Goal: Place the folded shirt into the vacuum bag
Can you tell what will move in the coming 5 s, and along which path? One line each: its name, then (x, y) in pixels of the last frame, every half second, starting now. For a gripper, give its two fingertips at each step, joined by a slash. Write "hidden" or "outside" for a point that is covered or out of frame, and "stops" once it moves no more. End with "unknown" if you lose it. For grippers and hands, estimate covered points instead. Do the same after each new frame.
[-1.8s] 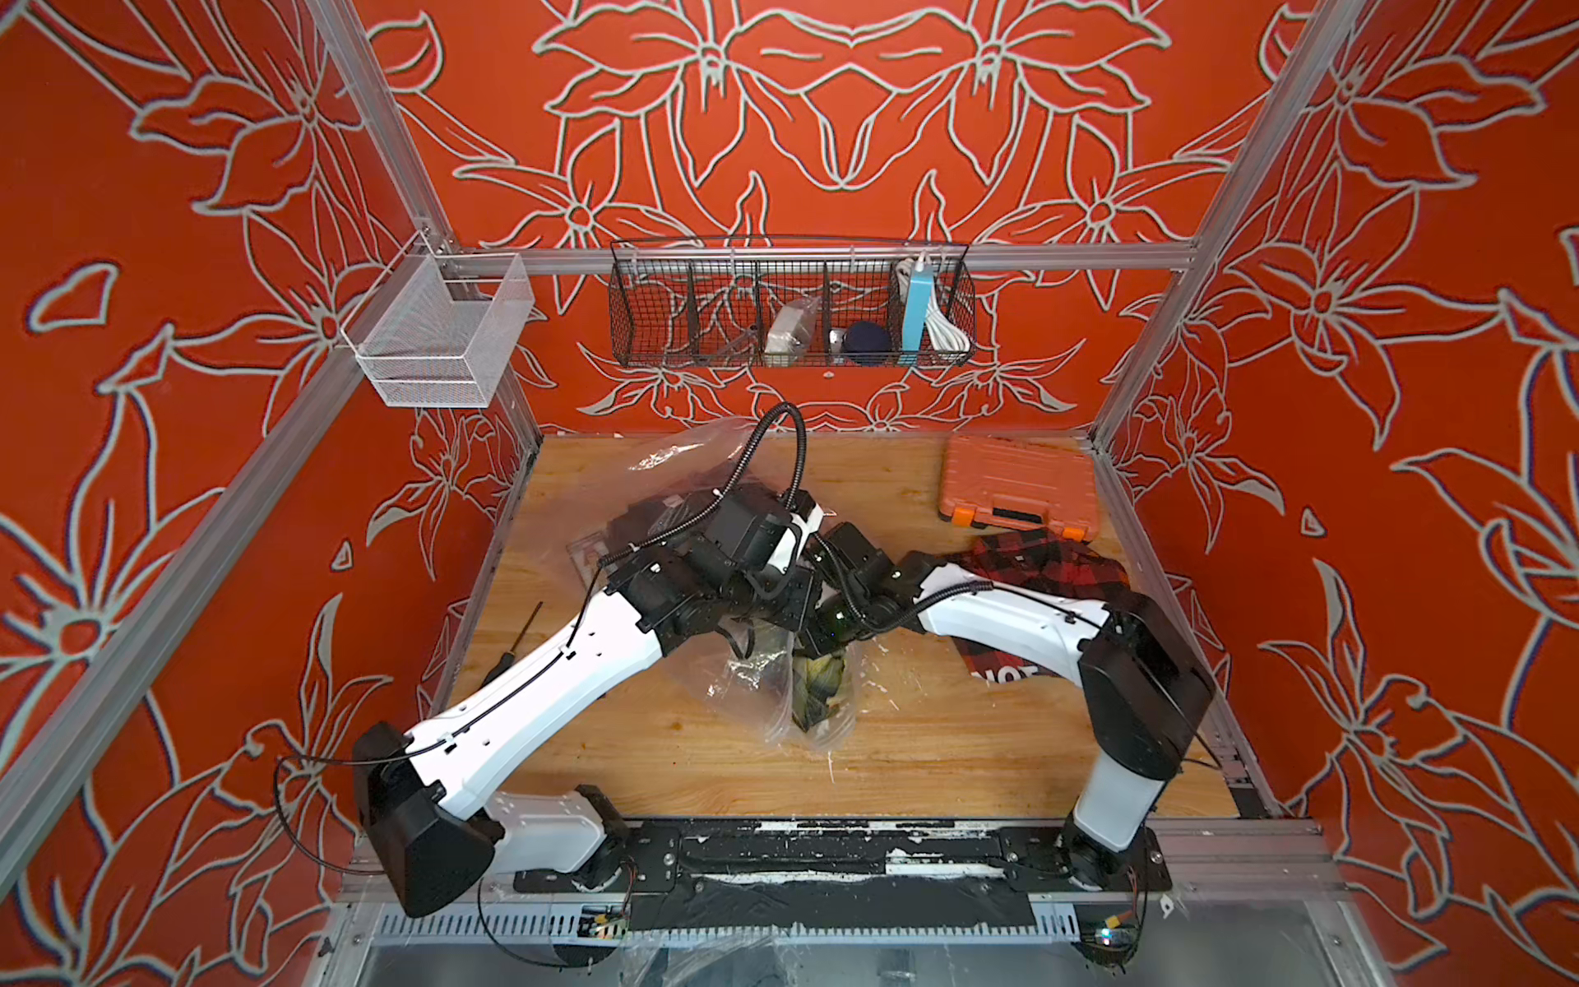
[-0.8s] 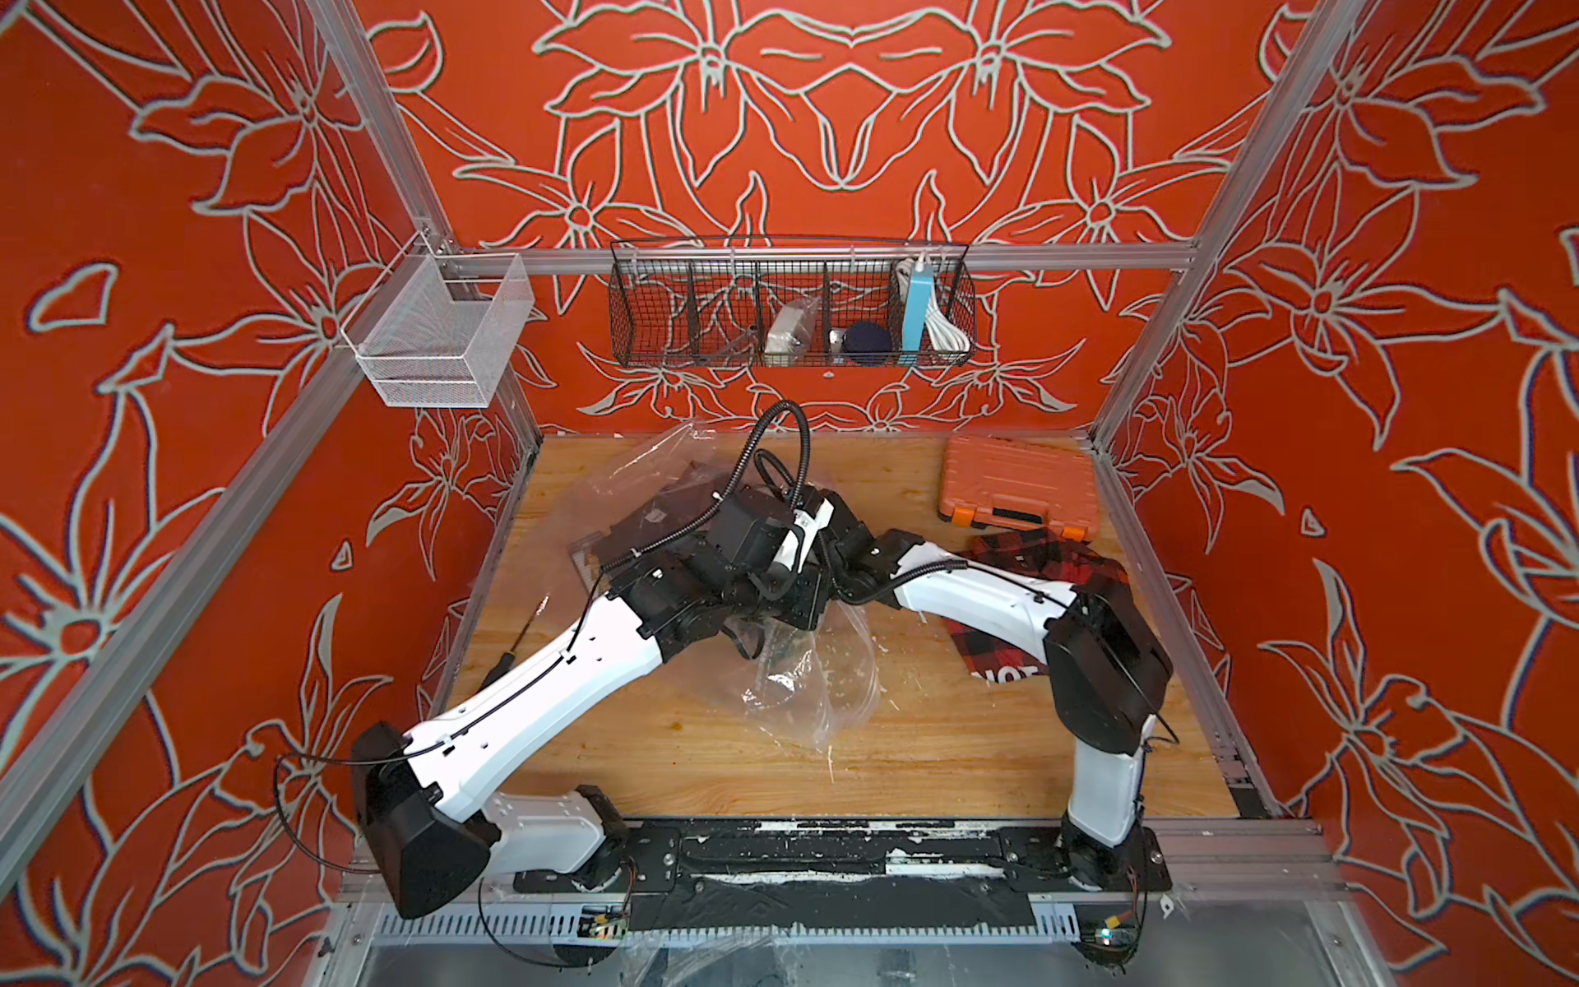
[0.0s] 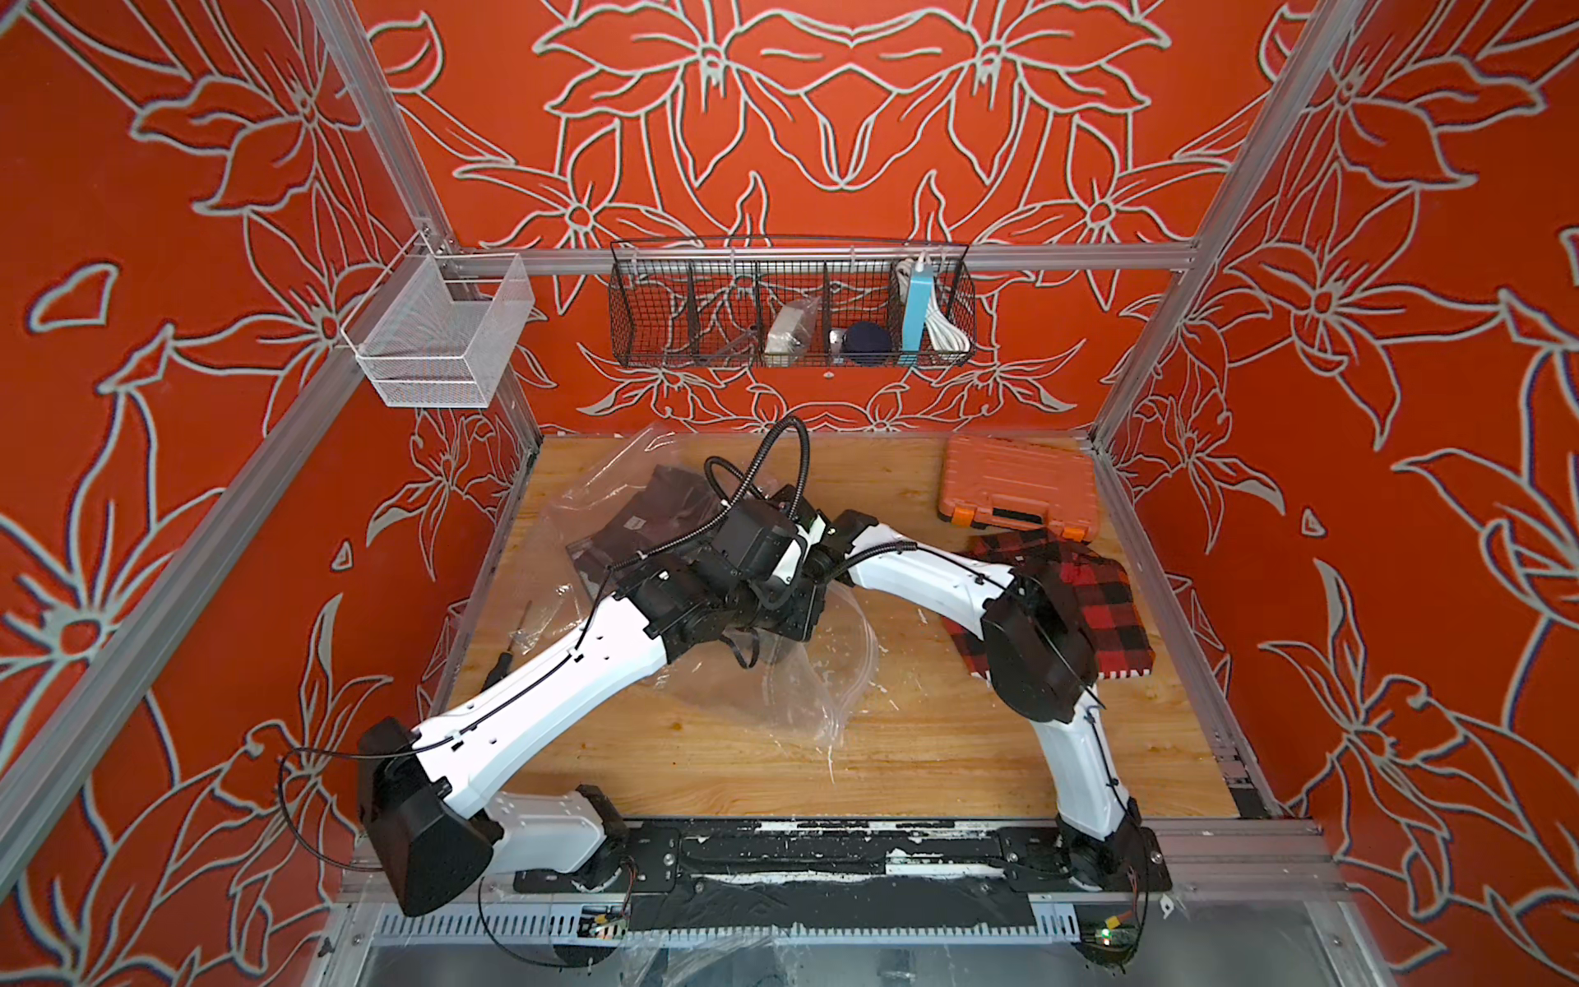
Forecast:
clear plastic vacuum bag: (696, 582) (703, 587) (706, 587) (714, 587) (730, 589) (759, 593) (789, 596) (802, 606) stops
yellow plaid folded shirt: (735, 587) (735, 614) (738, 622) (746, 630) (758, 628) (778, 624) (798, 620) (810, 617) (803, 608) (798, 602) (792, 599)
dark folded shirt: (656, 531) (666, 535) (669, 535) (671, 535) (679, 536) (699, 538) (719, 540) stops
left gripper: (804, 639)/(812, 632) (819, 649)/(826, 642) (826, 654)/(834, 646) (839, 648)/(846, 640) (860, 646)/(868, 638) (901, 644)/(908, 636) (942, 642)/(949, 635) (906, 620)/(912, 607) (791, 566)/(797, 547) (728, 536)/(740, 524) (730, 530)/(742, 517)
right gripper: (747, 565)/(755, 577) (809, 587)/(817, 600) (836, 600)/(841, 614) (826, 612)/(829, 627) (834, 611)/(836, 626) (867, 616)/(865, 631) (899, 621)/(895, 636) (907, 612)/(903, 627) (887, 586)/(884, 601) (877, 582)/(875, 597) (861, 582)/(858, 597)

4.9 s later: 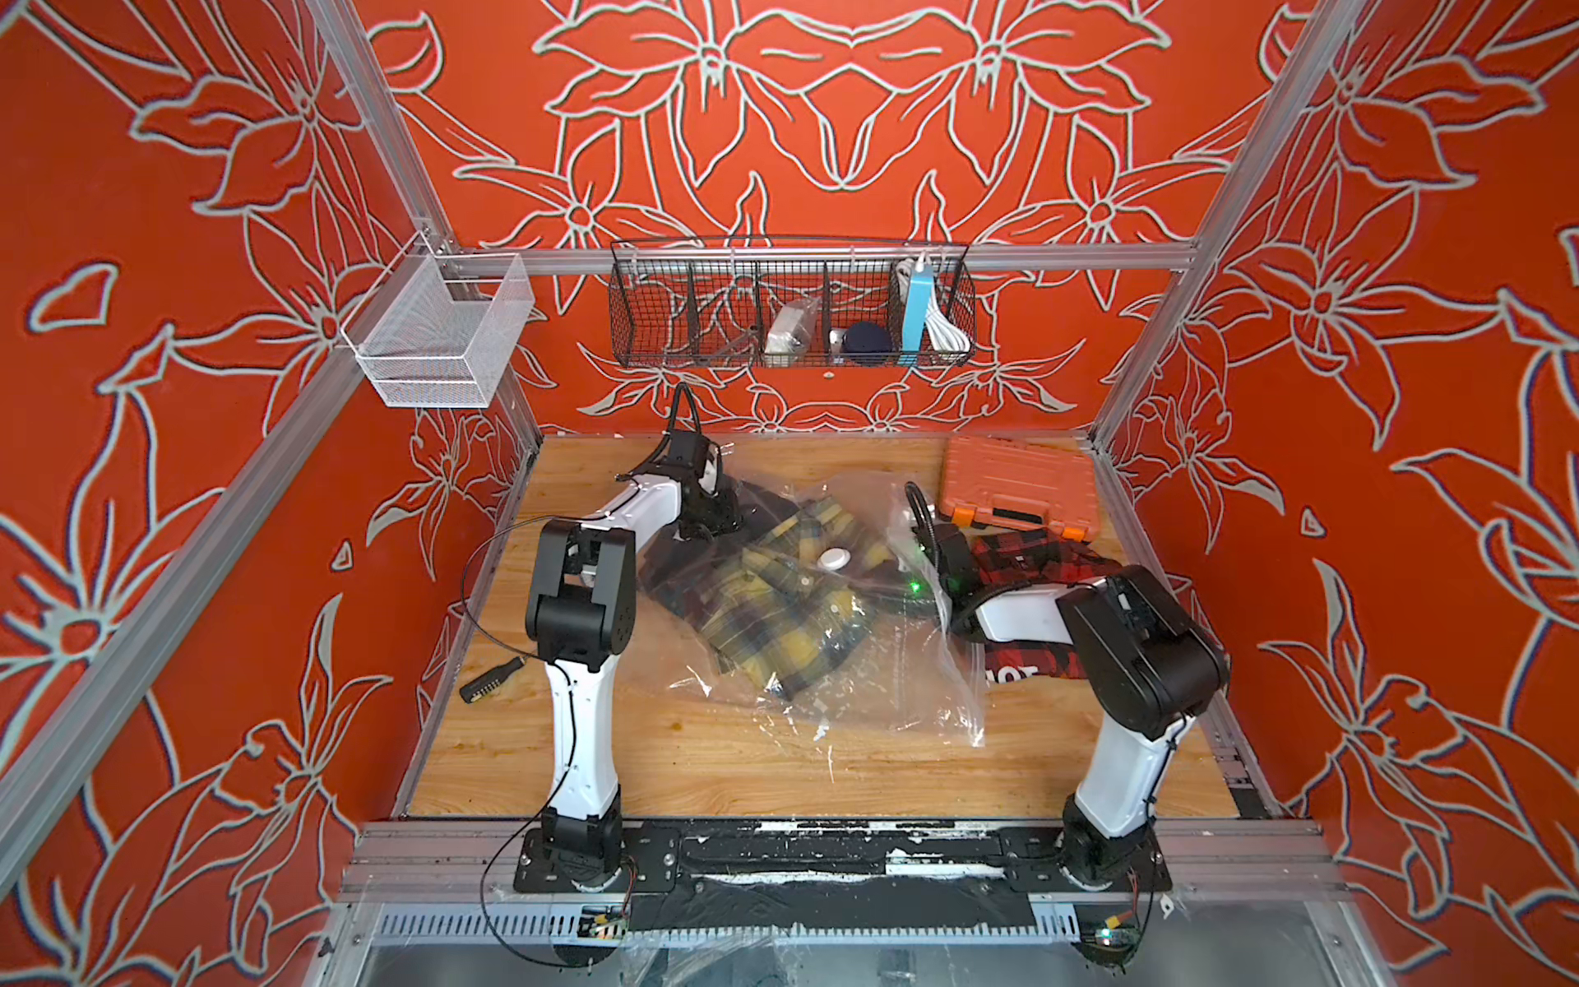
clear plastic vacuum bag: (799, 607) (794, 599) (789, 590) (789, 580) (785, 577) (783, 580) (772, 584) stops
yellow plaid folded shirt: (794, 600) (781, 595) (770, 592) (777, 595) (785, 595) (781, 597) (772, 593) (758, 572) (747, 557) (738, 548) (736, 549)
dark folded shirt: (720, 545) (712, 543) (706, 538) (703, 526) (696, 526) (694, 525) (683, 521) (674, 519) (666, 516) stops
left gripper: (728, 531)/(740, 518) (740, 526)/(751, 513) (782, 528)/(787, 508) (891, 543)/(898, 523) (930, 568)/(940, 553) (912, 582)/(919, 574) (923, 597)/(930, 589) stops
right gripper: (864, 582)/(861, 597) (848, 578)/(846, 594) (839, 575)/(836, 592) (883, 580)/(878, 597) (891, 592)/(886, 609) (875, 607)/(870, 624) (830, 605)/(826, 620) (810, 585)/(804, 600) (796, 568)/(789, 583) stops

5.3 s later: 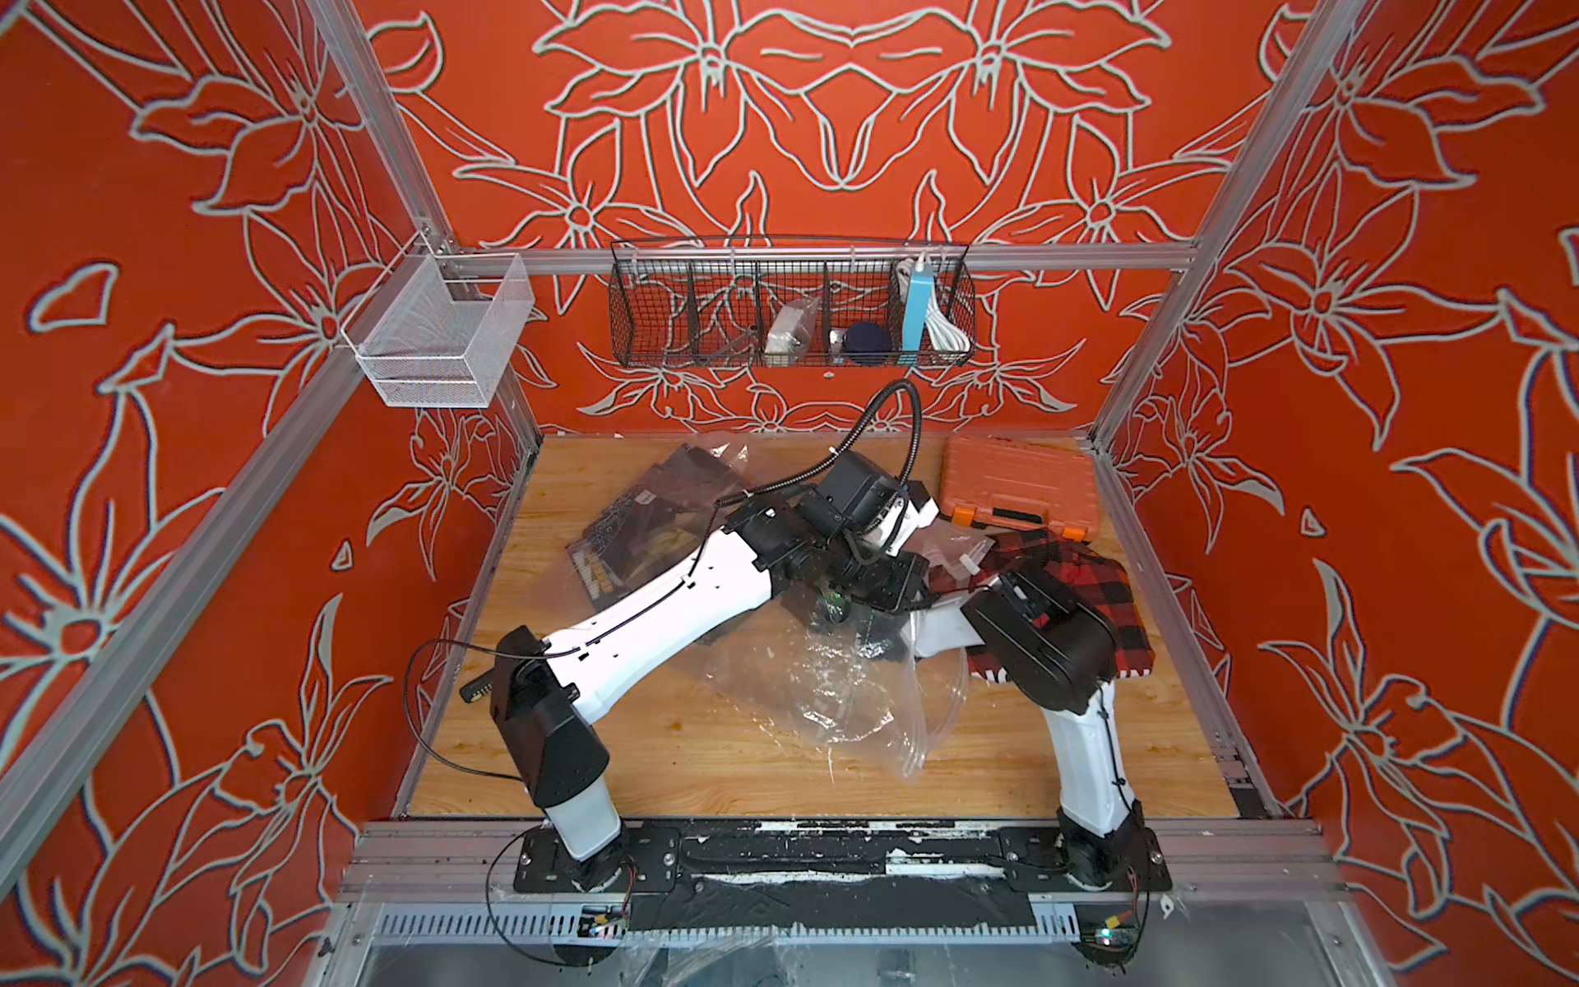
dark folded shirt: (659, 513) (659, 513) (659, 513) (659, 513) (659, 513) (659, 513) (659, 513) (659, 513) (659, 513) (685, 498) (719, 480)
left gripper: (920, 607)/(928, 600) (920, 602)/(928, 595) (899, 589)/(905, 580) (882, 588)/(887, 579) (878, 615)/(883, 605) (878, 628)/(883, 618) (837, 635)/(842, 620) (805, 639)/(810, 621) (786, 635)/(793, 624) (759, 611)/(768, 603) (731, 583)/(741, 575)
right gripper: (792, 580)/(782, 597) (792, 580)/(782, 597) (836, 606)/(828, 621) (895, 608)/(889, 625) (962, 558)/(960, 575) (942, 549)/(943, 558) (947, 551)/(949, 558) (952, 553)/(955, 560) (954, 553)/(957, 560) (959, 589)/(961, 597) (964, 635)/(966, 642)

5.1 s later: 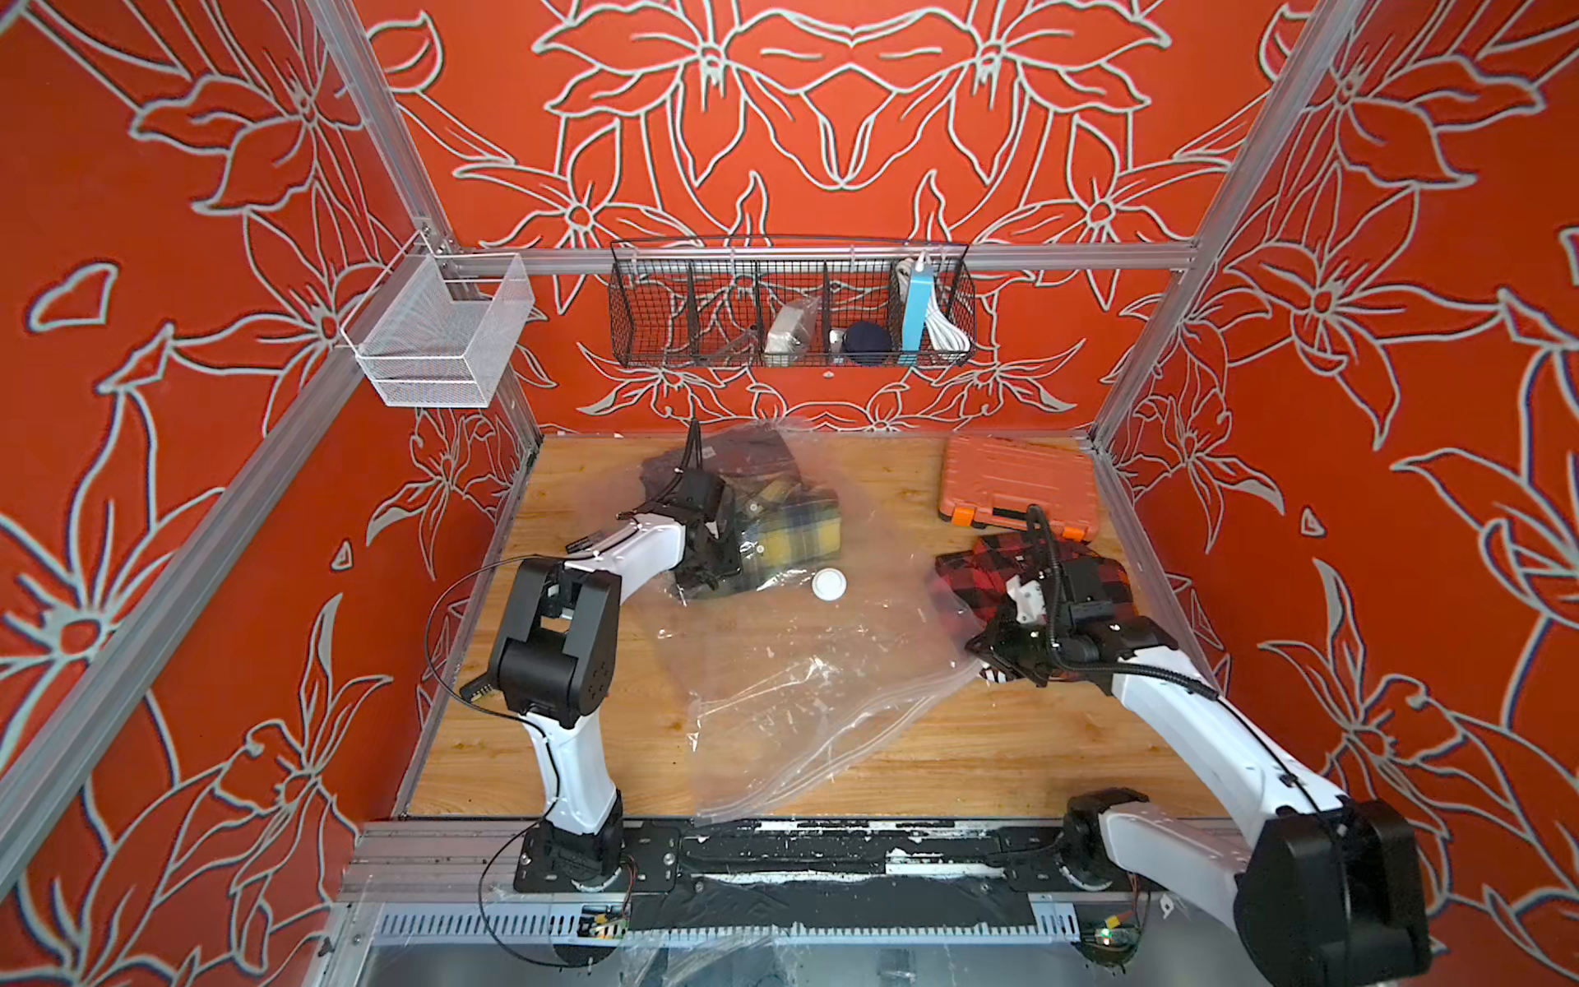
clear plastic vacuum bag: (775, 609) (762, 612) (733, 617) stops
red and black plaid shirt: (1044, 609) (1044, 609) (1044, 609) (1040, 610) (1037, 612) (1021, 615) (997, 620) stops
left gripper: (725, 577)/(735, 570) (698, 570)/(708, 560) (760, 580)/(767, 563) (811, 624)/(820, 607) (863, 668)/(872, 651) (879, 666)/(889, 649) (871, 633)/(881, 615) (877, 602)/(892, 590) (898, 587)/(914, 578) (910, 587)/(924, 578) (914, 591)/(925, 583)
right gripper: (965, 644)/(967, 651) (933, 642)/(935, 649) (868, 674)/(873, 681) (917, 649)/(928, 654) (965, 624)/(982, 628) (972, 606)/(988, 610) (951, 591)/(961, 599) (979, 594)/(988, 607) (1016, 603)/(1026, 616) (1028, 605)/(1037, 616) (1034, 605)/(1042, 615)

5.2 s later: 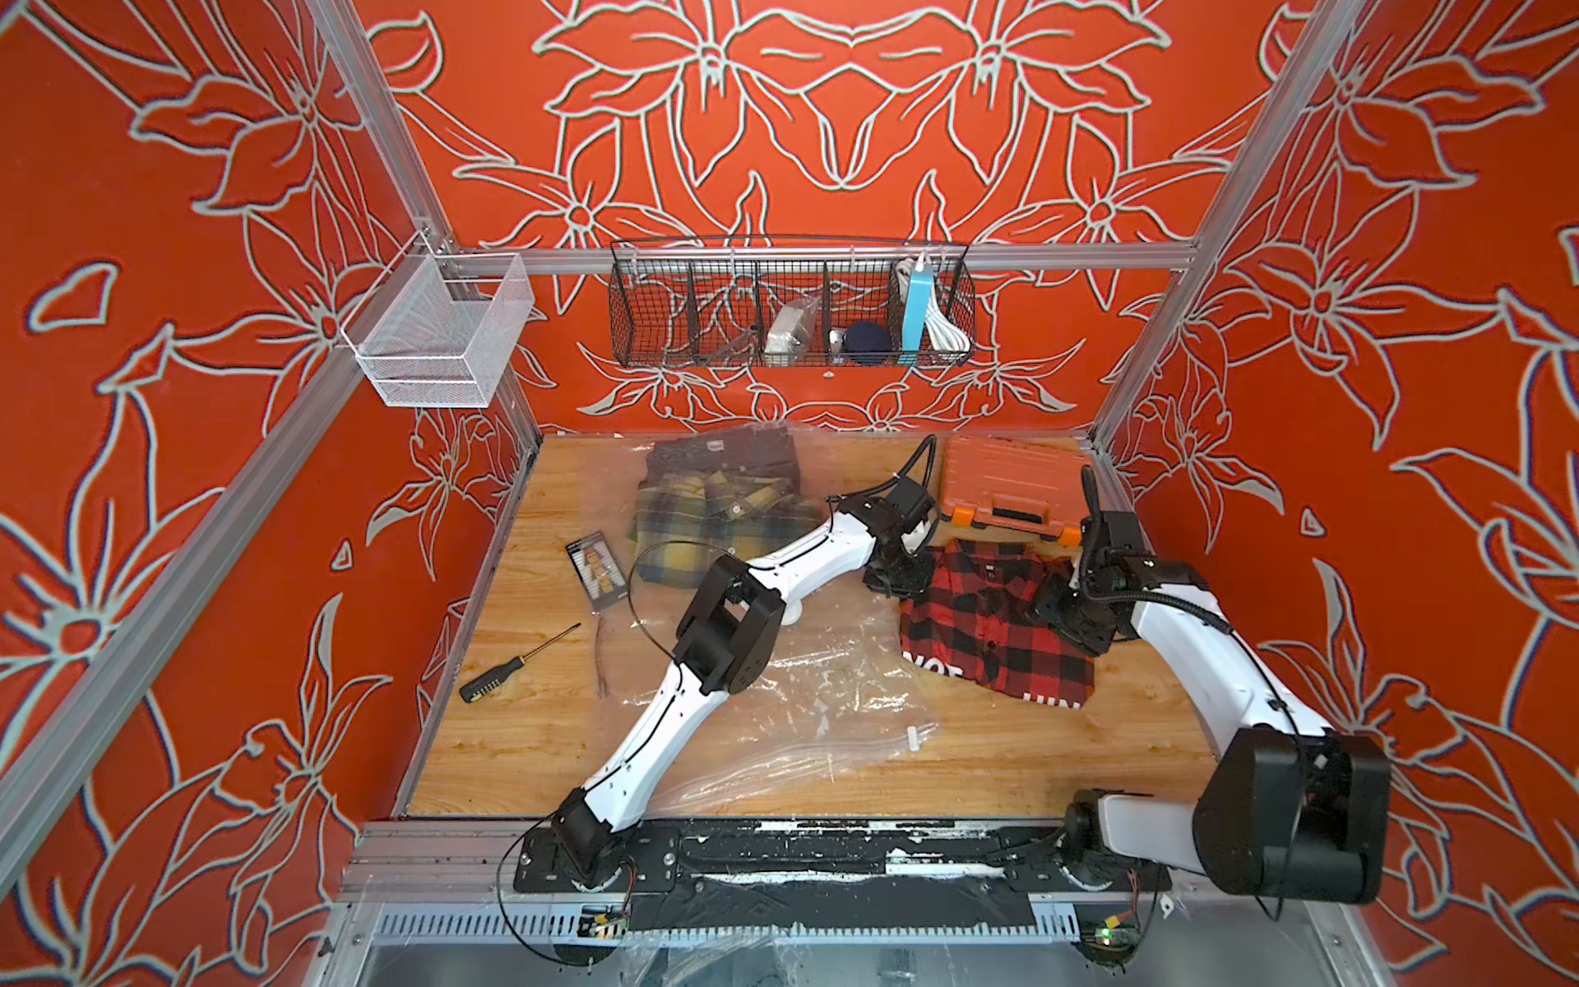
red and black plaid shirt: (997, 624) (1004, 617) (1002, 624) (997, 622) (992, 614) (991, 612) (988, 609) (971, 612) (951, 615) (942, 617) (937, 619)
left gripper: (915, 592)/(925, 585) (955, 560)/(962, 553) (905, 592)/(913, 582) (905, 595)/(913, 585) (888, 575)/(901, 565) (959, 620)/(973, 609) (932, 634)/(943, 624) (918, 627)/(928, 617) (903, 622)/(913, 611) (847, 620)/(857, 606) (790, 619)/(799, 602)
right gripper: (1036, 605)/(1044, 614) (1041, 605)/(1049, 614) (1063, 582)/(1068, 592) (1044, 580)/(1049, 590) (1056, 565)/(1061, 575) (1056, 599)/(1062, 610) (1035, 607)/(1043, 616) (997, 606)/(1005, 616) (954, 609)/(961, 619) (927, 623)/(937, 631) (910, 632)/(922, 639)

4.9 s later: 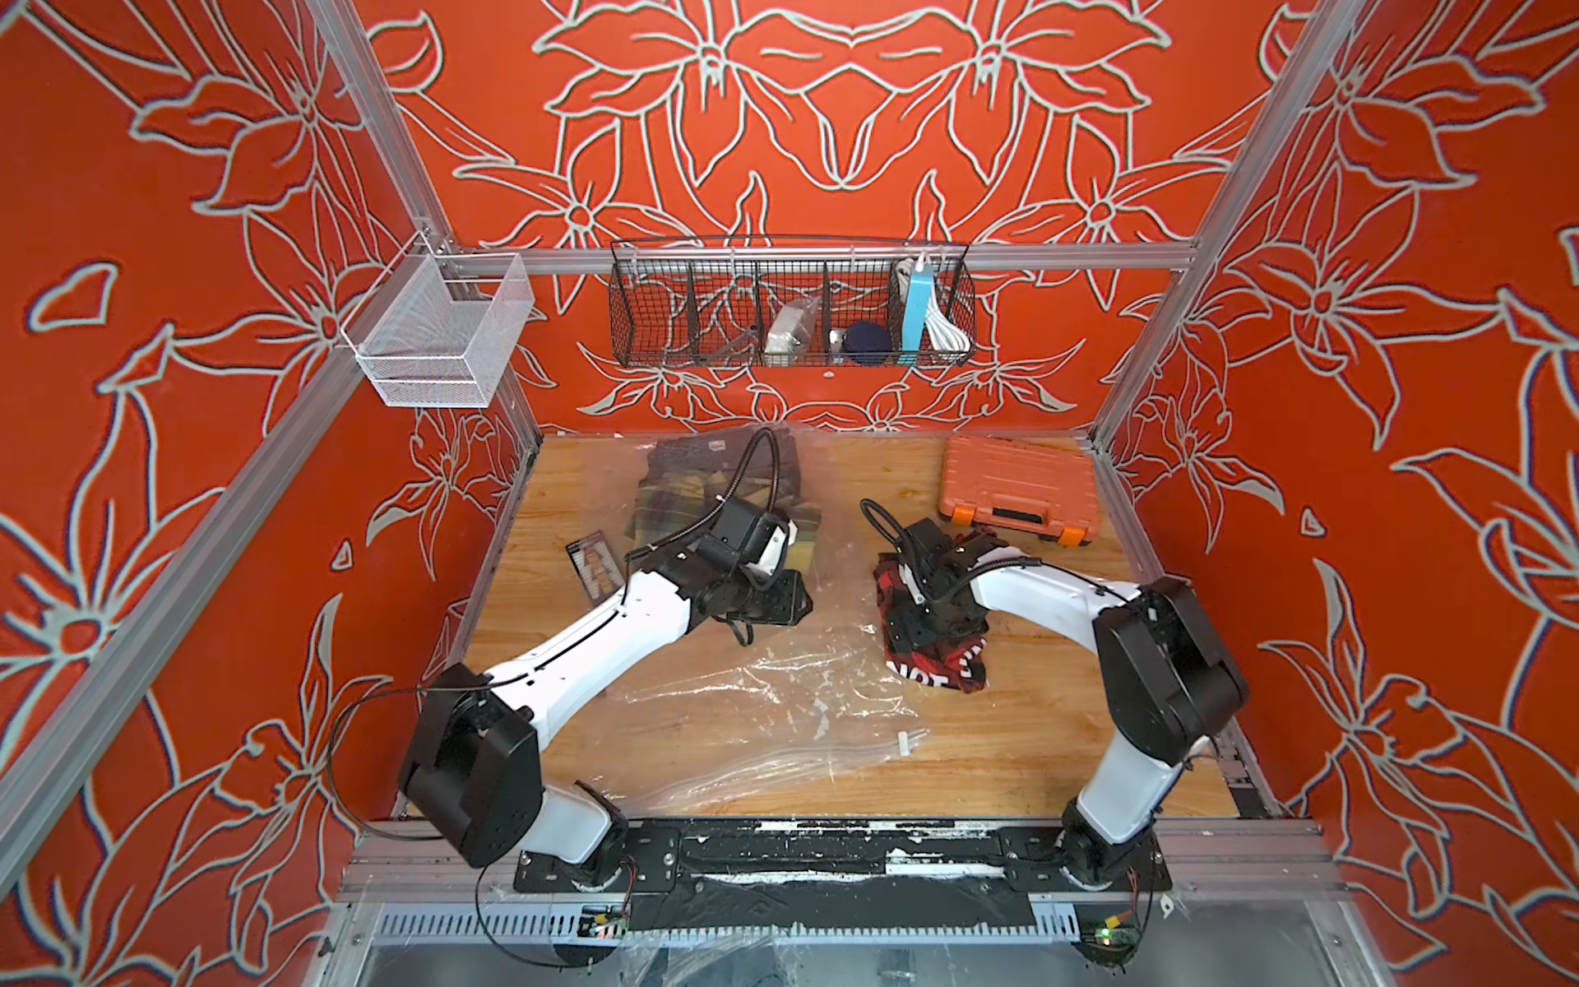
clear plastic vacuum bag: (738, 622) (738, 622) (738, 622) (742, 620) (786, 602) (818, 595) (824, 597) (824, 597) (823, 595) (817, 580) (821, 571)
yellow plaid folded shirt: (725, 533) (725, 533) (725, 533) (729, 533) (783, 517) (813, 508) stops
dark folded shirt: (723, 476) (723, 476) (723, 476) (725, 474) (778, 463) (807, 456) stops
red and black plaid shirt: (935, 619) (949, 615) (835, 555) (826, 589) (877, 587) (908, 568) (959, 551) (990, 595) (989, 607) (947, 666) (913, 697)
left gripper: (802, 619)/(812, 602) (746, 617)/(754, 600) (667, 562)/(676, 547) (671, 544)/(679, 535) (728, 526)/(735, 517) (756, 542)/(765, 529) (815, 684)/(834, 658) (830, 778)/(860, 752) (818, 753)/(838, 738) (826, 659)/(836, 649) (835, 628)/(844, 618)
right gripper: (905, 634)/(918, 642) (938, 620)/(950, 625) (837, 583)/(846, 592) (833, 603)/(843, 611) (882, 594)/(892, 601) (912, 573)/(922, 580) (971, 565)/(978, 575) (996, 605)/(1003, 615) (1002, 619)/(1009, 629) (970, 691)/(975, 706) (919, 710)/(927, 723)

